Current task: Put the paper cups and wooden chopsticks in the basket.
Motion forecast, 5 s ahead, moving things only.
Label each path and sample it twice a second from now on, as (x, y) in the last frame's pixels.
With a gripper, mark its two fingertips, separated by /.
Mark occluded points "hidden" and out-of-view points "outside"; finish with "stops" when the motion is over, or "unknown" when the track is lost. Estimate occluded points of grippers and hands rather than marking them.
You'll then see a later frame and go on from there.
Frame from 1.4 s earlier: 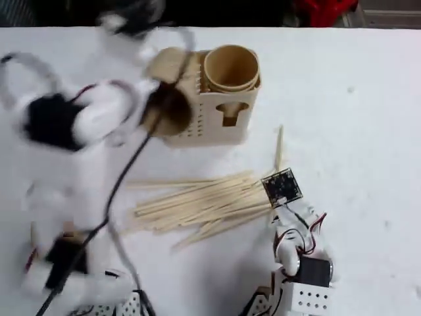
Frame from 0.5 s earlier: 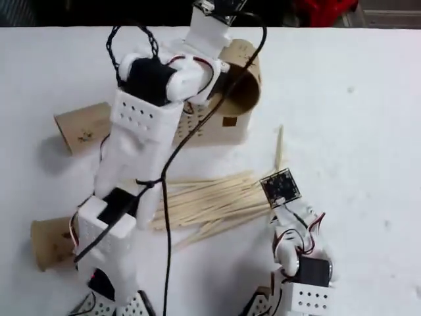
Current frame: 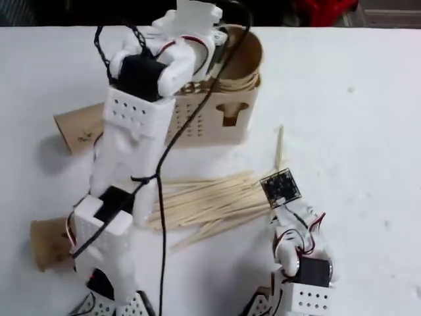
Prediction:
brown paper cup: (236, 59) (234, 64) (232, 68) stops
brown paper cup: (60, 242) (65, 240) (70, 238) (73, 237) (73, 237) (78, 245) (83, 243) (88, 238) (91, 236) (88, 241) (62, 250)
left gripper: (222, 54)/(205, 51) (165, 114)/(145, 122) (107, 175)/(84, 193) (73, 214)/(49, 238) (74, 222)/(53, 242) (82, 233)/(61, 250) (87, 225)/(64, 243) (90, 211)/(66, 233) (93, 203)/(68, 227) (98, 215)/(71, 236) (77, 234)/(67, 239)

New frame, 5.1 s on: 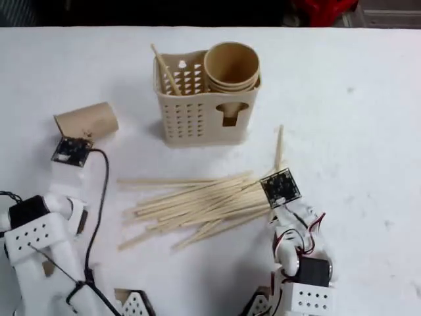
brown paper cup: (56, 252) (73, 172) (90, 92) (120, 46) (172, 53) (223, 59) (226, 63) (229, 67) stops
left gripper: (71, 238)/(66, 240) (86, 166)/(80, 167) (101, 94)/(94, 95) (133, 51)/(123, 53) (190, 49)/(176, 56) (246, 47)/(228, 59) (249, 63)/(229, 66) (252, 79)/(230, 72) (220, 76)/(195, 68) (125, 72)/(96, 79) (64, 105)/(38, 121)

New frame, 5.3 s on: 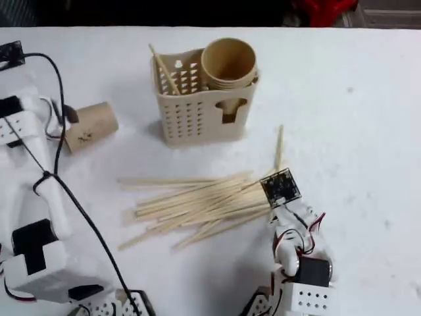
brown paper cup: (86, 128) (86, 128) (81, 128) (80, 129) (84, 129) (84, 127) (110, 120) (84, 111) (115, 39) (202, 27) (217, 46)
left gripper: (77, 119)/(53, 132) (87, 116)/(62, 130) (82, 116)/(61, 134) (75, 117)/(56, 136) (72, 116)/(53, 133) (84, 110)/(63, 128) (124, 105)/(93, 116) (100, 104)/(93, 105) (129, 46)/(123, 45) (212, 45)/(205, 42) (227, 64)/(220, 60)

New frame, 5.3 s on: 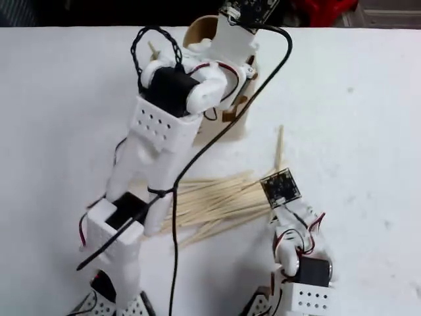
brown paper cup: (228, 67) (228, 67) (228, 67) (228, 67) (228, 67) (232, 80) (230, 73) (228, 67) stops
brown paper cup: (217, 47) (215, 50) (214, 53) (221, 57) (228, 64) (232, 77) (230, 69) (229, 63) stops
left gripper: (227, 65)/(220, 61) (225, 67)/(217, 62) (225, 68)/(215, 63) (231, 67)/(216, 59) (242, 61)/(228, 53) (242, 80)/(229, 72) (219, 61)/(204, 55) (149, 66)/(133, 64) (89, 105)/(75, 106) (99, 150)/(89, 149) (106, 173)/(97, 171)
right gripper: (279, 209)/(285, 207) (279, 209)/(285, 207) (279, 209)/(285, 207) (279, 209)/(285, 207) (279, 209)/(285, 207) (279, 209)/(285, 207) (279, 209)/(285, 207) (279, 209)/(285, 207) (267, 209)/(273, 206) (237, 209)/(241, 203) (213, 211)/(216, 200)

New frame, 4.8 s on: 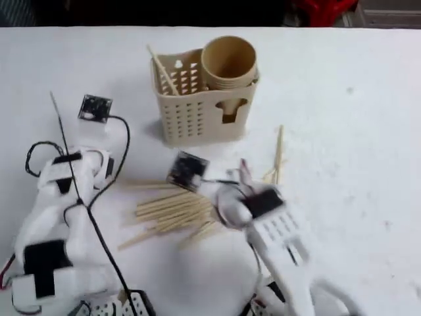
wooden chopstick: (277, 178) (277, 178) (277, 178) (274, 177) (273, 177) (274, 177) (280, 165) (293, 134) (238, 92) (182, 51) (173, 83)
right gripper: (218, 209)/(222, 201) (222, 203)/(226, 193) (272, 167)/(285, 165) (277, 161)/(291, 160) (269, 156)/(285, 155) (268, 159)/(280, 157) (277, 151)/(283, 151) (291, 132)/(297, 132) (234, 92)/(240, 90) (178, 51)/(184, 49) (175, 53)/(196, 53)

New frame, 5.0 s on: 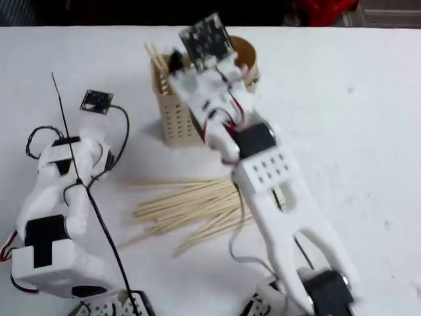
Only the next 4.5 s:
pile of wooden chopsticks: (205, 205) (205, 205) (205, 205) (205, 203) (199, 199) (197, 201) stops
right gripper: (175, 53)/(196, 53) (214, 192)/(222, 176) (214, 245)/(214, 223) (213, 236)/(213, 215) (210, 219)/(212, 201) (207, 200)/(211, 186) (201, 198)/(206, 185) (196, 197)/(201, 183) (195, 195)/(200, 182) (194, 200)/(199, 187)

